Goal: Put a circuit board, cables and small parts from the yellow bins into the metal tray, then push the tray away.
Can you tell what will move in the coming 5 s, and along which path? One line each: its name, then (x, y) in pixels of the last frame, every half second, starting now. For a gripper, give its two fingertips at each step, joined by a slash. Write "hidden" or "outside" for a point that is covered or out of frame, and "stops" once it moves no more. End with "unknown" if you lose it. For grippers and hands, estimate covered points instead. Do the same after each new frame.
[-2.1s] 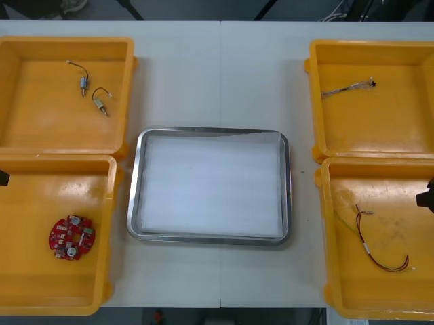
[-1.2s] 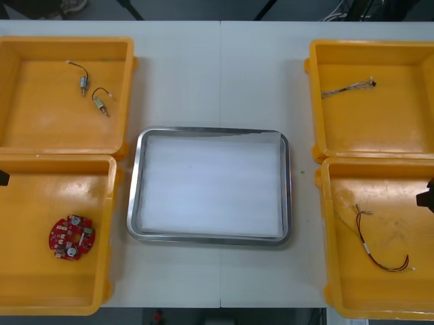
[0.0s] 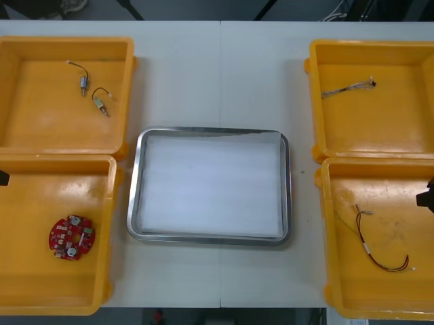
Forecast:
left gripper: outside outside outside outside (2, 176)/(19, 180) (17, 193)/(42, 196) (42, 204)/(66, 210) (58, 216)/(79, 223) (64, 217)/(84, 225) (71, 220)/(81, 225) (74, 224)/(78, 226)
right gripper: (420, 200)/(433, 192) (420, 200)/(433, 192) (420, 200)/(433, 192) (425, 198)/(433, 191) (422, 205)/(432, 198) (398, 239)/(420, 229) (371, 246)/(392, 235) (362, 253)/(381, 242) (363, 257)/(380, 247) (363, 259)/(376, 252) (370, 257)/(373, 254)

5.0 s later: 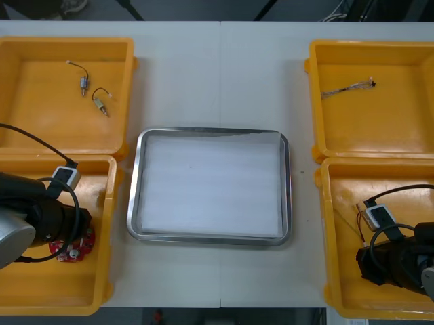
red circuit board: (72, 240) (62, 242) (53, 245) (45, 227) (39, 204) (71, 192) (126, 198) (151, 205) (158, 209) (163, 211) (166, 211)
red and black cable: (380, 242) (399, 220) (419, 198) (424, 188) (425, 181) (426, 179) (426, 179) (425, 179) stops
left gripper: (74, 224)/(78, 226) (66, 226)/(70, 228) (58, 228)/(62, 230) (51, 210)/(56, 212) (45, 187)/(50, 189) (79, 175)/(83, 177) (134, 181)/(138, 183) (158, 189)/(163, 191) (164, 194)/(169, 196) (165, 195)/(174, 199) (161, 194)/(178, 201)
right gripper: (370, 257)/(373, 254) (398, 235)/(401, 232) (426, 214)/(428, 211) (432, 202)/(433, 199) (433, 193)/(433, 190) (433, 190)/(433, 187) (433, 190)/(433, 187) (433, 191)/(433, 188) stops

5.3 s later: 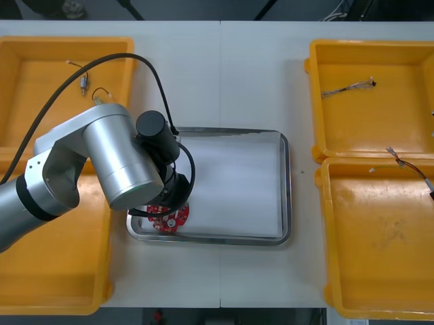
red and black cable: (424, 182) (410, 174) (378, 170) (314, 171) (267, 175) (255, 187) (243, 200) (235, 207) stops
small silver wired solenoid: (81, 79) hidden (81, 79) (81, 79) (81, 79) (81, 79) (81, 79) (81, 79) hidden (77, 78) (66, 61)
left gripper: (159, 193)/(180, 202) (125, 163)/(150, 172) (81, 130)/(110, 137) (52, 106)/(81, 108) (47, 89)/(75, 85) (56, 86)/(80, 85) (64, 84)/(86, 84) (72, 83)/(89, 83) (80, 83)/(87, 84) (76, 82)/(84, 84) (64, 66)/(73, 69)
right gripper: (431, 194)/(433, 191) (417, 183)/(421, 181) (385, 178)/(389, 175) (320, 175)/(323, 171) (273, 182)/(273, 178) (263, 199)/(264, 192) (254, 215)/(254, 206) (255, 214)/(256, 199) (273, 188)/(276, 163) (314, 137)/(328, 116) (379, 118)/(401, 102)

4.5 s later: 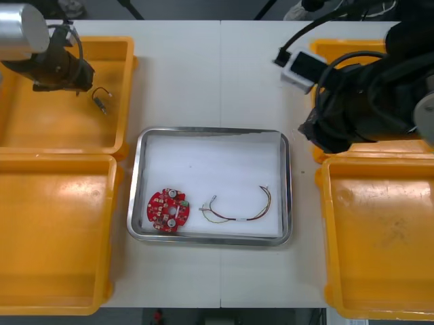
small silver wired solenoid: (77, 78) (66, 61) (98, 94) (124, 121) hidden hidden hidden hidden (159, 155) stops
left gripper: (76, 82)/(84, 84) (64, 66)/(73, 69) (96, 99)/(105, 101) (125, 128)/(134, 131) (144, 146)/(152, 149) (154, 156)/(165, 160) (142, 148)/(160, 151) (119, 129)/(142, 126) (94, 113)/(121, 104) (78, 109)/(103, 96) (77, 108)/(99, 94)
right gripper: (314, 137)/(328, 116) (379, 118)/(401, 102) (396, 107)/(417, 93) (405, 95)/(425, 85) (383, 78)/(406, 82) (366, 61)/(387, 77) (357, 57)/(370, 78) (345, 73)/(354, 93) (335, 84)/(341, 105) (328, 83)/(333, 104) (327, 85)/(331, 105)

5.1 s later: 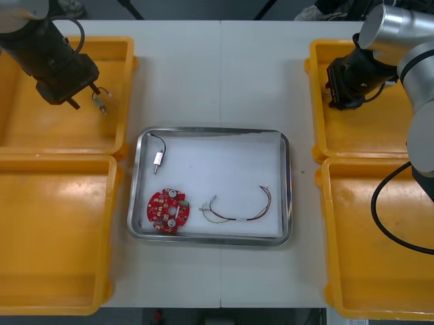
small brass wired solenoid: (100, 102) (100, 102) (101, 103) (99, 100) (89, 86) (83, 77) (82, 74) stops
gray wire bundle: (349, 88) (349, 89) (361, 86) (371, 80) (376, 67) (360, 62) (319, 68) (285, 90) (256, 129) (242, 152) (237, 163)
left gripper: (78, 108)/(99, 93) (84, 114)/(103, 100) (92, 113)/(104, 104) (96, 110)/(103, 104) (85, 97)/(94, 91) (78, 87)/(89, 82) (77, 83)/(88, 78) stops
right gripper: (327, 85)/(332, 105) (328, 95)/(330, 100) (347, 88)/(349, 92) (364, 78)/(367, 81) (376, 62)/(380, 66) (361, 56)/(364, 60) (322, 61)/(325, 65) (285, 85)/(287, 89) (255, 125)/(256, 129) (241, 150)/(242, 154) (238, 161)/(238, 167)

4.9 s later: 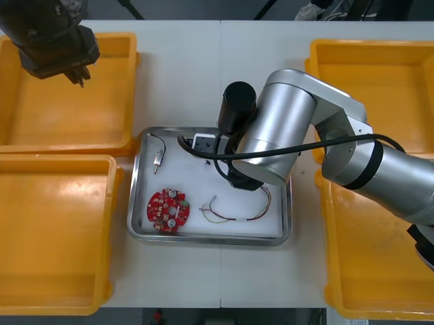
small brass wired solenoid: (81, 73) (81, 73) (81, 73) (89, 76) (108, 83) (136, 109) (161, 142) hidden hidden hidden (170, 158)
left gripper: (75, 83)/(87, 78) (75, 83)/(87, 78) (75, 83)/(87, 78) (83, 85)/(95, 81) (103, 91)/(114, 89) (131, 115)/(141, 114) (156, 147)/(165, 149) (162, 156)/(170, 158) (151, 149)/(164, 151) (129, 131)/(150, 133) (107, 114)/(136, 116)
right gripper: (237, 161)/(238, 165) (239, 161)/(239, 173) (251, 151)/(250, 170) (280, 126)/(281, 147) (312, 99)/(321, 119) (364, 97)/(379, 112) (420, 123)/(433, 119) outside outside outside (400, 195)/(426, 192)

